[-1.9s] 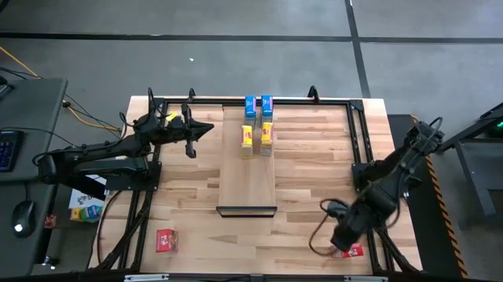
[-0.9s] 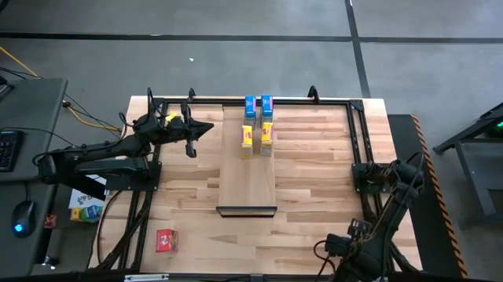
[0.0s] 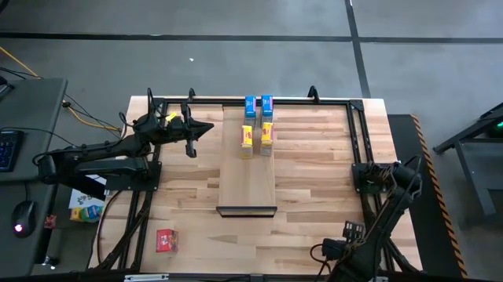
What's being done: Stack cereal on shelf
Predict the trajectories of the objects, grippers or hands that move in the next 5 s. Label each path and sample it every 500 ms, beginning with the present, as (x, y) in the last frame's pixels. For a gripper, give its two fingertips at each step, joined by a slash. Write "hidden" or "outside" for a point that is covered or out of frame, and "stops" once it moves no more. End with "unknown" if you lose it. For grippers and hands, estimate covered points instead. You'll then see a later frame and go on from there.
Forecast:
red cereal box: hidden hidden hidden hidden hidden hidden (277, 190) (277, 171) (275, 176) (270, 176) (268, 177)
robot's right gripper: (347, 258)/(350, 240) (344, 258)/(347, 240) (342, 256)/(344, 240) (342, 252)/(343, 244) (324, 243)/(325, 233) (320, 241)/(322, 231) (281, 196)/(284, 185) (273, 171)/(278, 163) (272, 177)/(276, 169) (266, 178)/(270, 170) (265, 179)/(269, 169)

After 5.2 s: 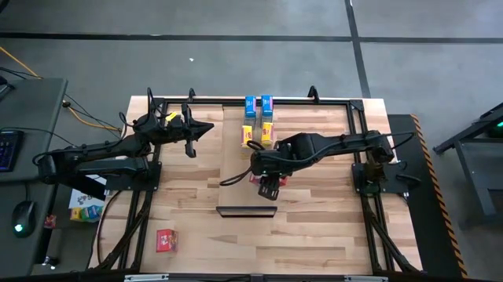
red cereal box: (267, 177) (251, 172) (251, 173) (251, 173) (251, 173) (251, 173) (251, 173) (252, 168) (256, 168) (260, 168) (263, 168)
robot's left gripper: (214, 125)/(214, 125) (214, 125)/(214, 125) (214, 126)/(214, 126) (214, 127)/(214, 127) (217, 142)/(217, 142) (225, 177)/(225, 177) (242, 181)/(242, 181) (243, 165)/(243, 165) (249, 168)/(249, 168) (255, 168)/(255, 168) (255, 170)/(255, 170)
robot's right gripper: (264, 181)/(268, 169) (260, 182)/(264, 169) (281, 185)/(282, 171) (303, 172)/(304, 171) (311, 155)/(311, 155) (310, 152)/(310, 152) stops

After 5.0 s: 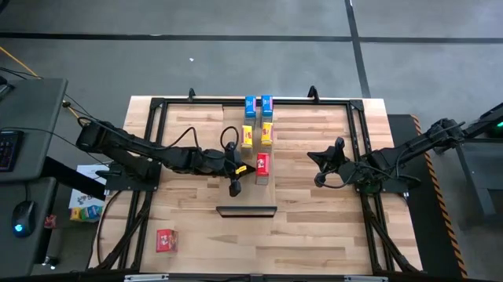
robot's left gripper: (255, 170)/(255, 170) (251, 176)/(251, 176) (252, 179)/(252, 179) (254, 175)/(254, 175) (255, 176)/(255, 176) (257, 175)/(257, 175) (258, 177)/(258, 177) (256, 168)/(256, 168) (257, 160)/(257, 160) stops

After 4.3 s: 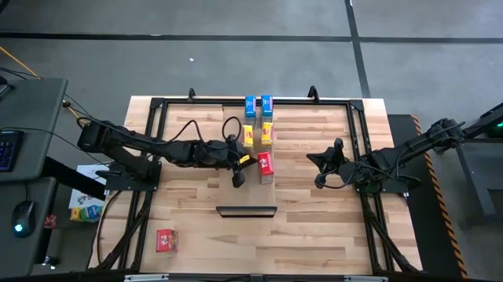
robot's left gripper: (256, 161)/(256, 161) (257, 166)/(257, 166) (258, 164)/(258, 164) (258, 164)/(258, 164) (239, 154)/(239, 154) (220, 151)/(220, 151) (219, 151)/(219, 151) (220, 151)/(220, 151) (215, 142)/(216, 145) (213, 143)/(217, 152) (212, 165)/(214, 174)

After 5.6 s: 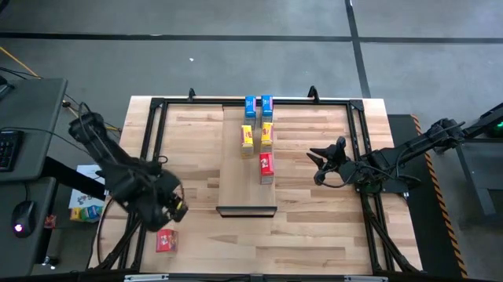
red cereal box: (167, 240) (167, 240) (167, 240) (167, 240) (167, 240) (167, 240) (167, 240) (167, 241) (167, 241) (172, 231) (191, 198)
robot's left gripper: (178, 196)/(185, 203) (158, 220)/(168, 225) (155, 231)/(166, 236) (154, 228)/(164, 233) (153, 230)/(168, 237) (155, 235)/(171, 240) (153, 234)/(169, 238) (155, 237)/(171, 242) (157, 238)/(170, 242) (165, 234)/(172, 237) (174, 188)/(180, 191)

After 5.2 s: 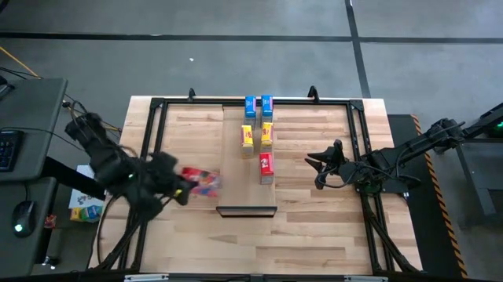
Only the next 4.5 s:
red cereal box: (200, 182) (224, 176) (230, 181) (237, 186) (239, 183) (240, 180) stops
robot's left gripper: (192, 179)/(198, 182) (217, 170)/(220, 176) (220, 160)/(222, 169) (235, 181)/(233, 190) (239, 175)/(238, 185) (240, 173)/(238, 187) (244, 165)/(242, 182) (232, 173)/(232, 185) (225, 193)/(225, 194) (234, 183)/(234, 183)

